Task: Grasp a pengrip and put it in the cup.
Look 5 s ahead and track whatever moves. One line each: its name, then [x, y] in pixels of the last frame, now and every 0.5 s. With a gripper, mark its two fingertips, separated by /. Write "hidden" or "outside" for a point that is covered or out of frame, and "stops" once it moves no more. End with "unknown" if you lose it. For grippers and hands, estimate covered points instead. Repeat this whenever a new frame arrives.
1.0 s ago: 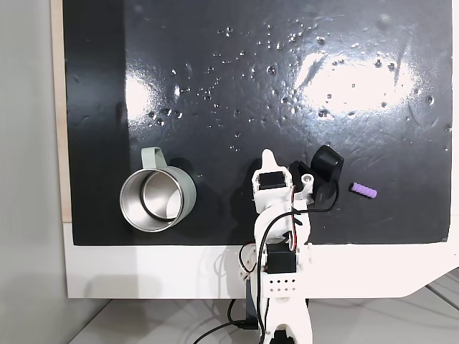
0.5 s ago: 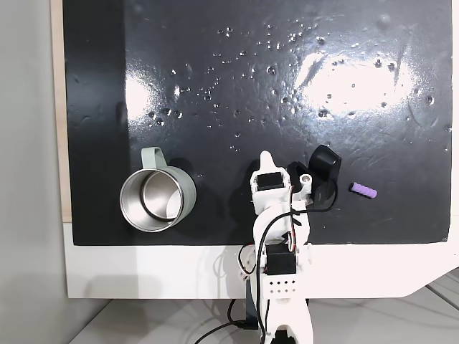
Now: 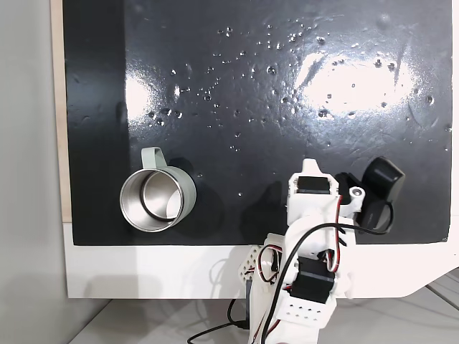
gripper: [317, 162]/[317, 162] [367, 199]/[367, 199] [384, 203]/[393, 181] [377, 198]/[384, 176] [365, 199]/[369, 179] [365, 199]/[365, 198] [371, 171]/[371, 170] [280, 146]/[280, 145] [188, 181]/[187, 180] [151, 188]/[150, 187] [146, 192]/[126, 182]

